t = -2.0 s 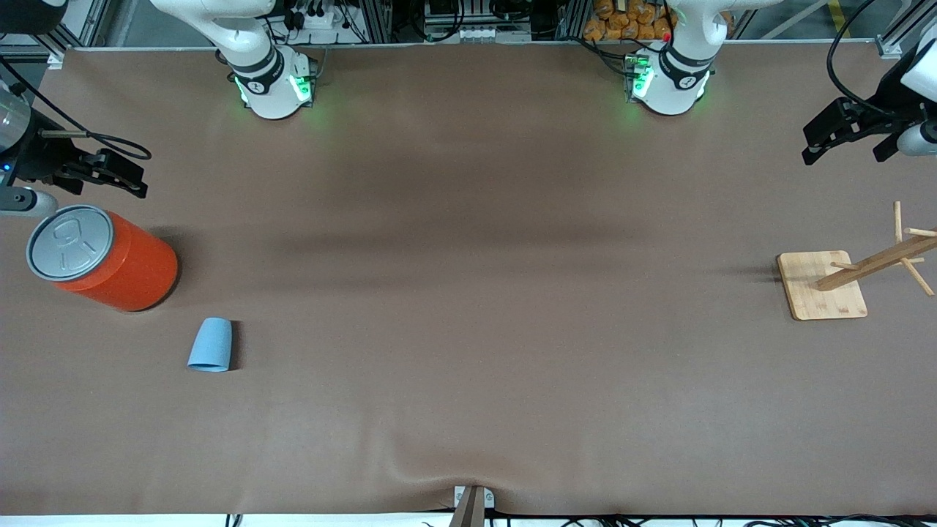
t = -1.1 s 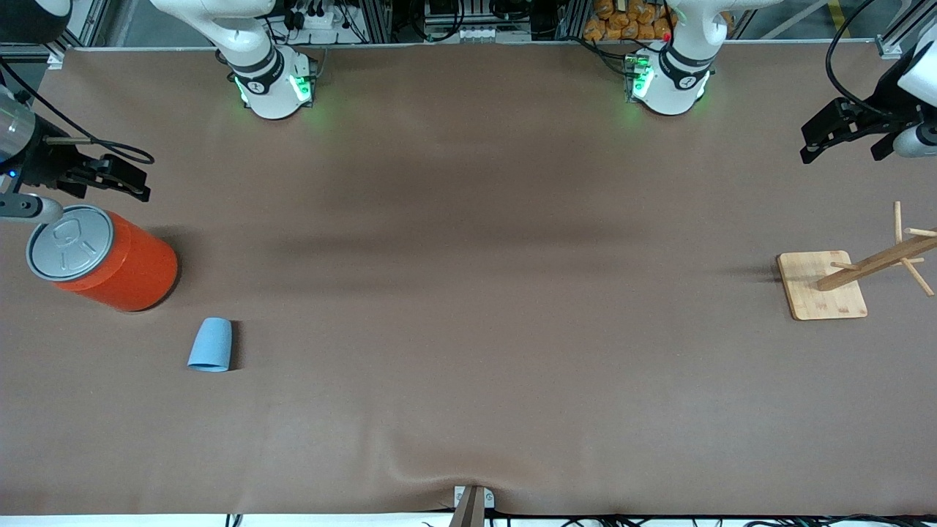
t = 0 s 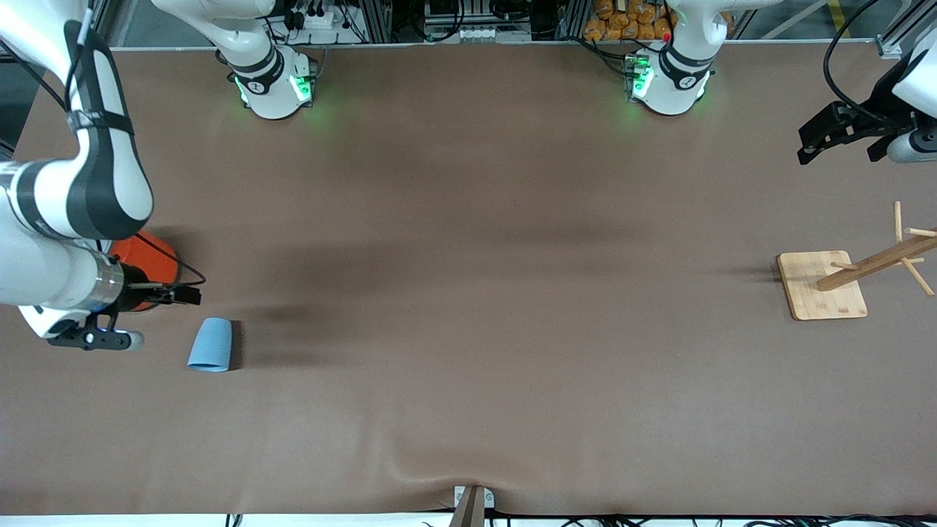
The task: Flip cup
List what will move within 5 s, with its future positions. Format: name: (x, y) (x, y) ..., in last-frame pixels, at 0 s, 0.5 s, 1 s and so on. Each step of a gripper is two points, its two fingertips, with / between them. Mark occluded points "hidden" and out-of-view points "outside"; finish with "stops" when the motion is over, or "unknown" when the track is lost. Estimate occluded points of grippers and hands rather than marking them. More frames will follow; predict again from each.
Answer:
light blue cup: (211, 346) (211, 346) (211, 346) (211, 346) (211, 346) (210, 346) (209, 346) (208, 346) (222, 346) (270, 341) (339, 334)
robot's right gripper: (154, 295)/(199, 299) (170, 316)/(213, 320) (188, 332)/(228, 335) (193, 334)/(233, 337) (184, 343)/(223, 344) (182, 348)/(221, 345) (189, 356)/(227, 353) (192, 357)/(225, 355) (202, 360)/(235, 355) (237, 366)/(271, 349) (330, 365)/(351, 331)

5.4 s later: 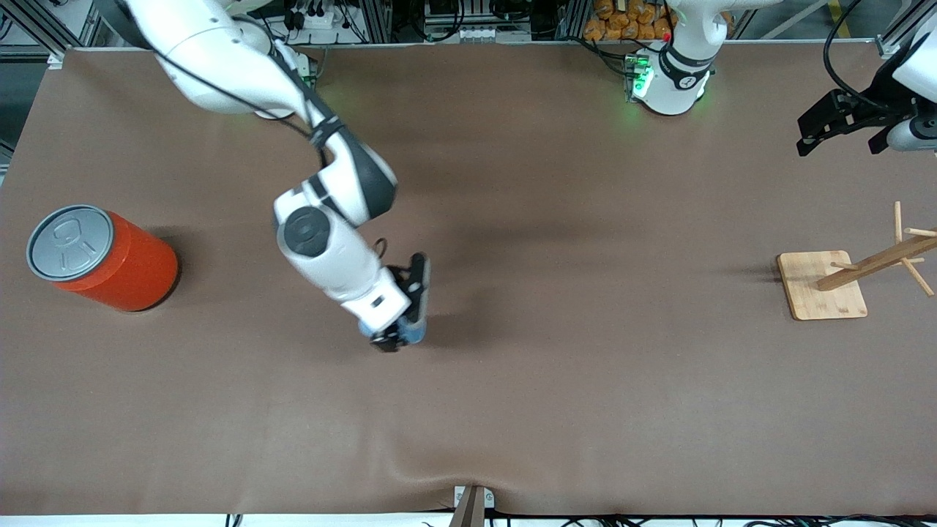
light blue cup: (394, 328) (438, 302) (481, 277) (457, 295) stops
robot's left gripper: (802, 151)/(868, 149) (804, 152)/(870, 149) (804, 152)/(870, 149) (804, 152)/(870, 149) (803, 152)/(869, 149) (803, 151)/(869, 148) (802, 150)/(868, 147) (759, 176)/(815, 179) (655, 241)/(697, 247) (585, 277)/(618, 279) (518, 301)/(542, 298)
robot's right gripper: (408, 343)/(412, 306) (490, 301)/(483, 268) (505, 288)/(496, 257) (476, 309)/(471, 278) (469, 313)/(464, 281) (467, 316)/(462, 278) (430, 339)/(434, 297) (354, 363)/(368, 318) (195, 374)/(231, 328) (92, 294)/(155, 264) (57, 198)/(124, 190)

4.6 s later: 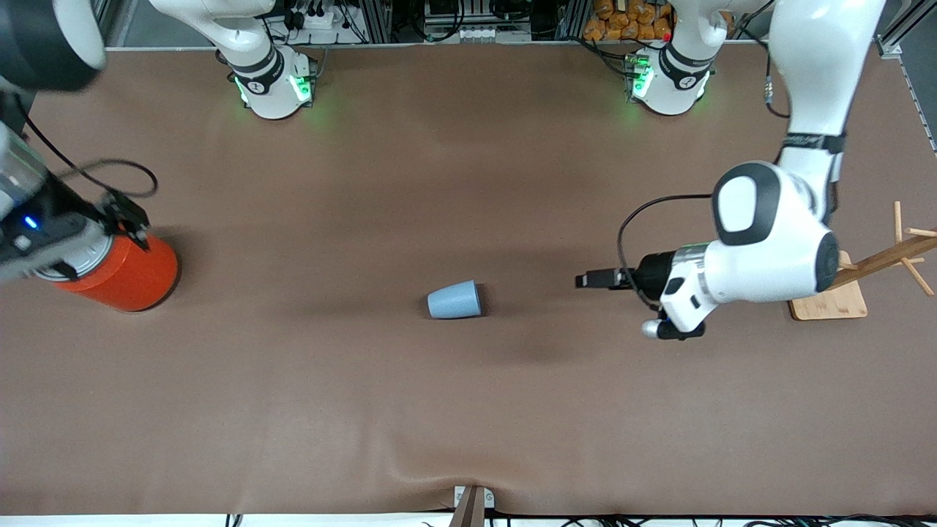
light blue cup: (454, 300) (454, 300) (454, 300) (454, 300) (462, 308) (471, 317) (485, 327) (560, 341) (611, 331) (662, 322) (685, 300)
robot's left gripper: (577, 282)/(609, 283) (512, 302)/(535, 299) (488, 300)/(505, 300) (470, 292)/(486, 290) (455, 287)/(468, 284) (455, 294)/(457, 294) (480, 323)/(482, 323) (552, 339)/(554, 338) (655, 342)/(657, 341) (676, 326)/(678, 325) (672, 298)/(675, 297)
robot's right gripper: (80, 277)/(144, 249) (56, 194)/(121, 188) (48, 192)/(109, 189) (51, 191)/(111, 190) (75, 190)/(134, 186) (102, 188)/(162, 180) (98, 185)/(159, 177) (76, 190)/(137, 186) (33, 191)/(91, 195) (32, 187)/(91, 190) (42, 176)/(100, 178)

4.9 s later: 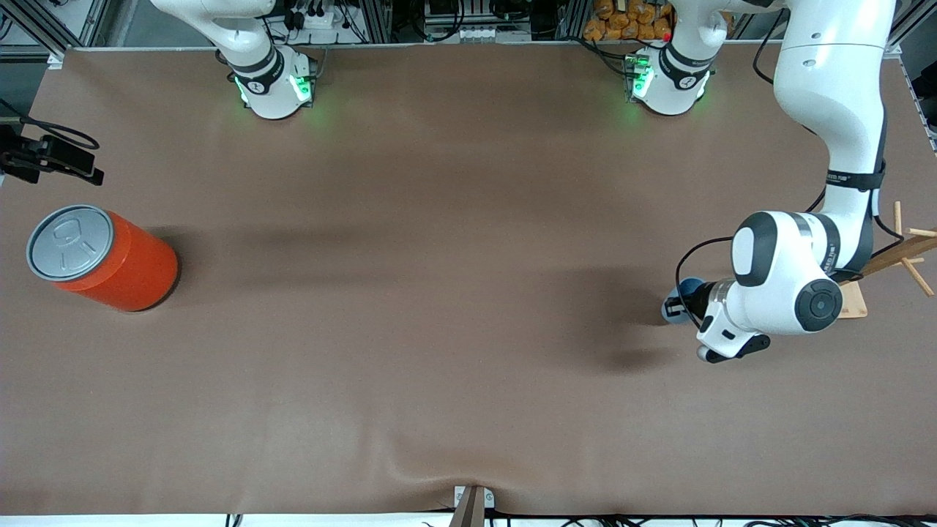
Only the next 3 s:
robot's left gripper: (671, 302)/(673, 301) (678, 288)/(680, 288) (679, 298)/(684, 297) (704, 310)/(742, 302) (743, 259)/(797, 251) (763, 217)/(820, 212) (777, 201)/(836, 197)

